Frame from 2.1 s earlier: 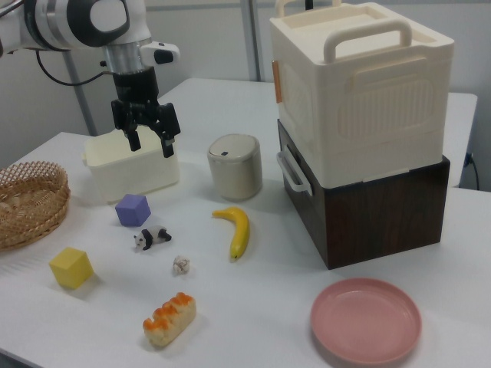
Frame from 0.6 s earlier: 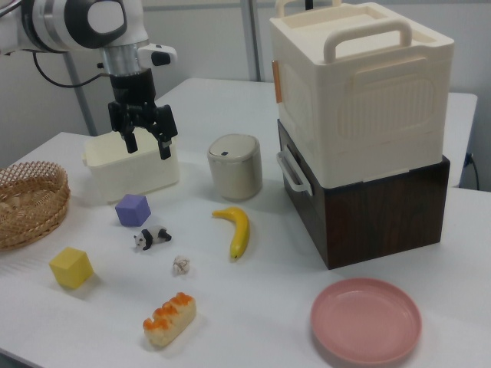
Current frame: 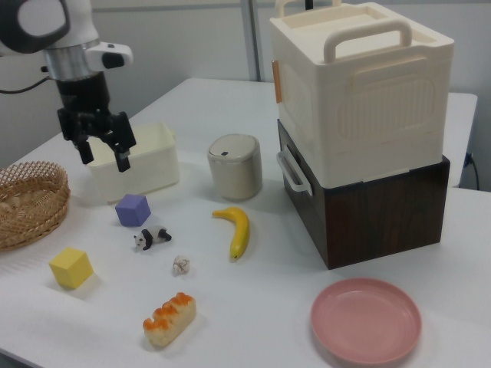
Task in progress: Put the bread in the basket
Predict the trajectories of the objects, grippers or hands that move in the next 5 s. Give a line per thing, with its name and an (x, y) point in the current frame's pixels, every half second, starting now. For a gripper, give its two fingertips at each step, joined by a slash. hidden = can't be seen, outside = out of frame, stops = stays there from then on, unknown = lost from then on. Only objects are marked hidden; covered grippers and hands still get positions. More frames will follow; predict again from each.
bread with orange topping: (170, 320) (170, 320) (170, 320) (170, 320) (170, 320) (167, 301) (163, 277) (163, 248) (169, 212) (175, 177) (143, 163)
gripper: (123, 170)/(90, 163) (141, 198)/(109, 189) (164, 258)/(133, 248) (179, 297)/(149, 285) (185, 322)/(155, 311) (181, 332)/(162, 325) (181, 317)/(166, 312) (156, 240)/(140, 237) (148, 203)/(131, 202) (183, 171)/(165, 172) (175, 169)/(156, 170)

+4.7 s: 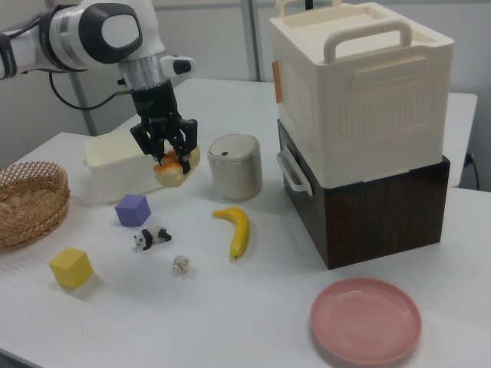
bread with orange topping: (177, 165) (125, 162) (73, 158) (21, 155) (9, 170) (1, 186) (6, 211) (6, 216) stops
gripper: (186, 172)/(168, 172) (159, 166)/(140, 167) (99, 148)/(79, 151) (34, 158)/(12, 164) outside (11, 185)/outside (24, 209)/outside (26, 214)/outside (21, 186)/outside (15, 132)/outside (67, 117)/(27, 121)

